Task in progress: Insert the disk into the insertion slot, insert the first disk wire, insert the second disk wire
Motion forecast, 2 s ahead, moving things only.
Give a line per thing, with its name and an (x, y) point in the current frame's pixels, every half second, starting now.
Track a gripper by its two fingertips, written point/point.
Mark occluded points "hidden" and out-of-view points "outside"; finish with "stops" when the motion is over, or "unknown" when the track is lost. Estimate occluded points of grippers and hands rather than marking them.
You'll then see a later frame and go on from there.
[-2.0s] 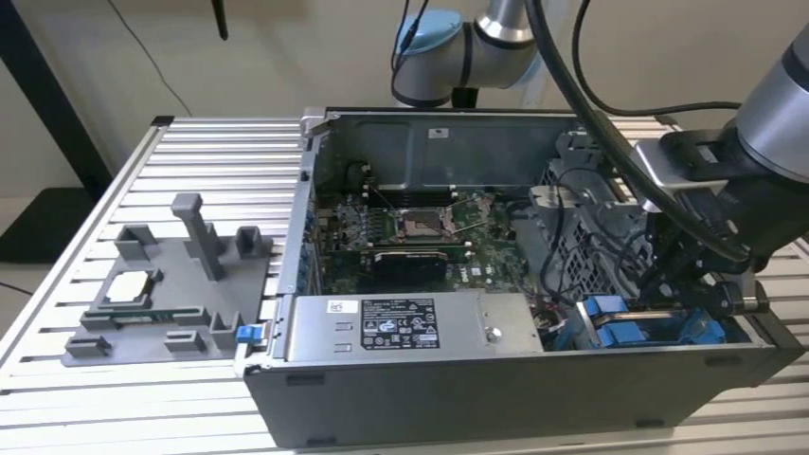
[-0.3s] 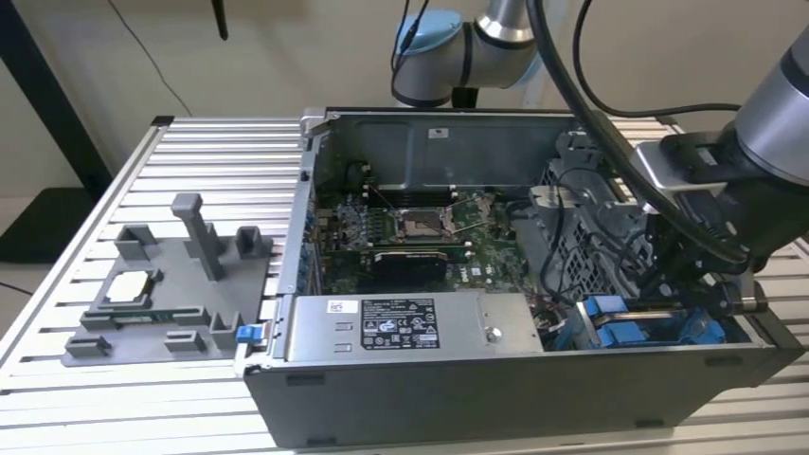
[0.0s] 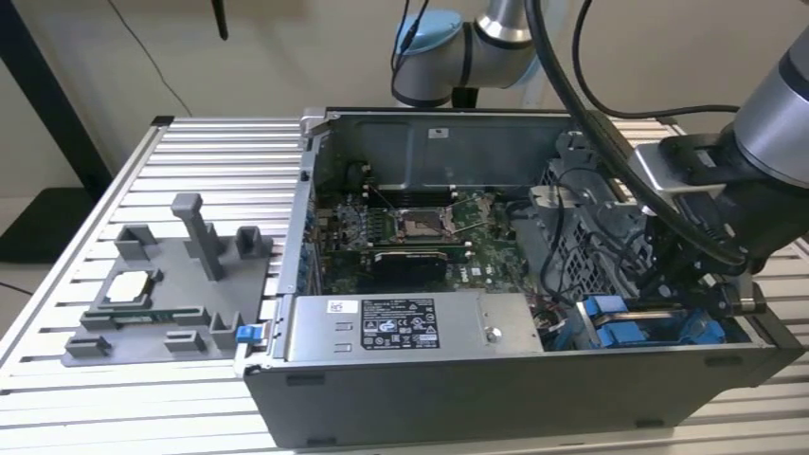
gripper: (650, 292)/(650, 292) (648, 295)/(648, 295) (641, 243)/(681, 326) (646, 235)/(687, 319) (650, 228)/(693, 313)

